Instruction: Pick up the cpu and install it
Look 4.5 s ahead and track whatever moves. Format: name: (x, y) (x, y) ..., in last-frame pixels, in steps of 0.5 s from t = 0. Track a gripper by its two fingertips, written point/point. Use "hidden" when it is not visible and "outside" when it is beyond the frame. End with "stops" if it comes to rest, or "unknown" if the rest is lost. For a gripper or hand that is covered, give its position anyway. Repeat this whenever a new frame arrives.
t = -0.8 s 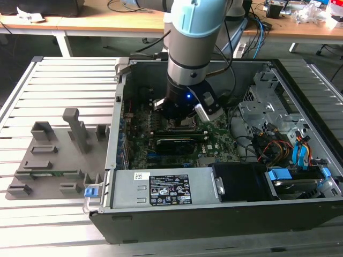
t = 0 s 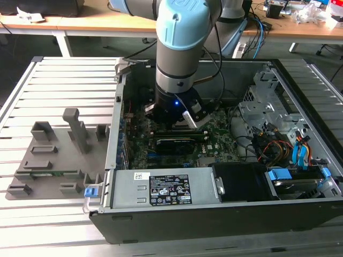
gripper: (169, 131)/(169, 131) (168, 132)/(168, 132) (167, 132)/(167, 132) (168, 132)/(167, 132) (171, 129)/(171, 129) (177, 128)/(177, 128) (180, 126)/(180, 126) (182, 120)/(182, 120) (185, 108)/(185, 108) (185, 104)/(185, 104)

